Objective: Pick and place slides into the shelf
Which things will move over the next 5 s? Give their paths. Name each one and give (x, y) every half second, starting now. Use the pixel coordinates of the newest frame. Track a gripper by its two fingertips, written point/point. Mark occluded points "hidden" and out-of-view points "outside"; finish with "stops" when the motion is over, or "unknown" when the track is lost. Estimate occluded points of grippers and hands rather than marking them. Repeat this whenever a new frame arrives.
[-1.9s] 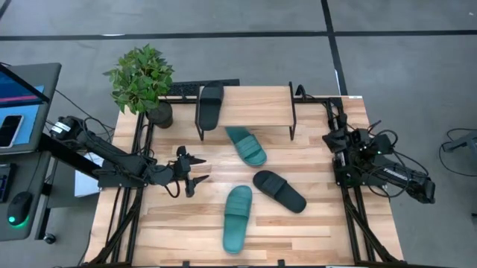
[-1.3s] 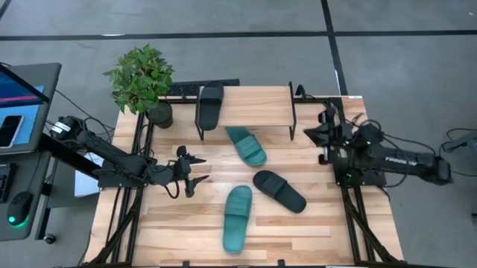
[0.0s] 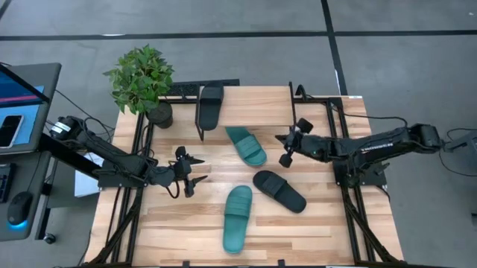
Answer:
black slide sandal: (279, 191) (279, 191) (279, 191) (279, 191) (279, 191) (279, 191) (280, 189) (270, 179) (260, 147) (254, 118) (249, 111)
robot's right gripper: (276, 137)/(276, 137) (282, 163)/(282, 163) (288, 184)/(288, 184) (287, 185)/(287, 185) (279, 189)/(277, 182) (274, 182)/(274, 179) (276, 178)/(276, 178) (272, 168)/(272, 168) (264, 134)/(264, 134) (260, 101)/(260, 101) (257, 95)/(257, 95)

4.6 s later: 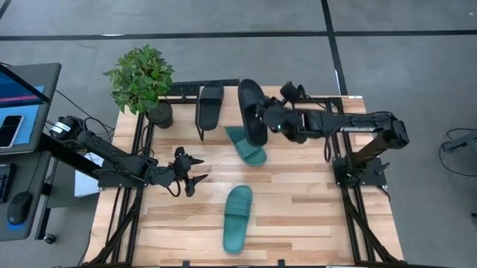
black slide sandal: (253, 112) (247, 111) (238, 109) (238, 105) (237, 112) (238, 109) (238, 105) (237, 97) (238, 93) (238, 92) (235, 96)
robot's right gripper: (261, 97)/(261, 97) (253, 97)/(254, 97) (245, 95)/(245, 94) (246, 91)/(246, 91) (240, 98)/(240, 98) (241, 100)/(241, 100) (245, 89)/(245, 89) (244, 84)/(244, 84) (244, 79)/(244, 79) (241, 83)/(241, 83) (238, 87)/(238, 87)

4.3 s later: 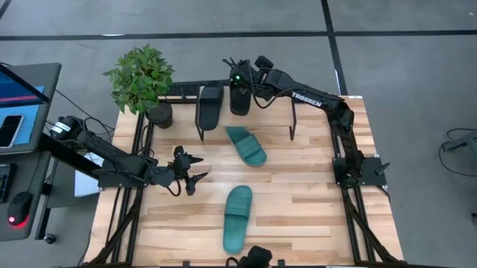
black slide sandal: (240, 91) (236, 95) (233, 98) (229, 102) (228, 104) (227, 106) stops
robot's right gripper: (246, 78)/(246, 78) (240, 86)/(240, 86) (236, 88)/(236, 88) (233, 92)/(234, 89) (233, 94)/(235, 91) (231, 101)/(234, 93) (230, 104)/(232, 94) (232, 104)/(234, 93) (230, 106)/(232, 96) (229, 102)/(231, 91) (230, 88)/(237, 76)

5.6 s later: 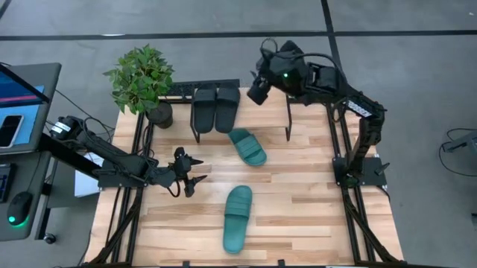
robot's right gripper: (254, 72)/(263, 60) (275, 94)/(281, 81) (254, 113)/(253, 97) (272, 128)/(269, 112) (290, 143)/(288, 131) (285, 153)/(284, 141) (285, 154)/(284, 143) (285, 156)/(284, 145) stops

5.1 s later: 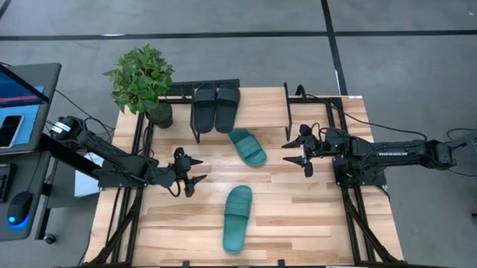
robot's left gripper: (204, 162)/(208, 175) (211, 188)/(208, 202) (216, 195)/(212, 209) (224, 199)/(221, 214) (225, 196)/(223, 211) (228, 191)/(229, 206) (235, 205)/(235, 221) (232, 225)/(230, 242) (229, 236)/(226, 252) (234, 243)/(231, 258) (233, 239)/(231, 255)
robot's right gripper: (283, 157)/(282, 147) (283, 157)/(282, 147) (283, 157)/(282, 147) (283, 158)/(282, 147) (283, 159)/(282, 149) (284, 163)/(282, 153) (285, 171)/(282, 160) (287, 179)/(284, 169) (290, 187)/(285, 176) stops

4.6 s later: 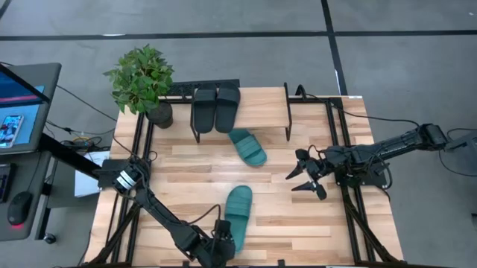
teal slide sandal: (237, 219) (237, 219) (237, 219) (237, 219) (236, 218) (232, 215) (229, 213) (230, 210) (238, 205) (256, 191) (260, 158)
robot's left gripper: (234, 242)/(231, 258) (233, 239)/(231, 254) (233, 236)/(232, 251) (232, 246)/(232, 247) (229, 242)/(229, 243) (226, 231)/(226, 231) (227, 238)/(227, 238) (229, 240)/(229, 241) (238, 233)/(238, 233) (251, 220)/(251, 220) (261, 185)/(261, 185)

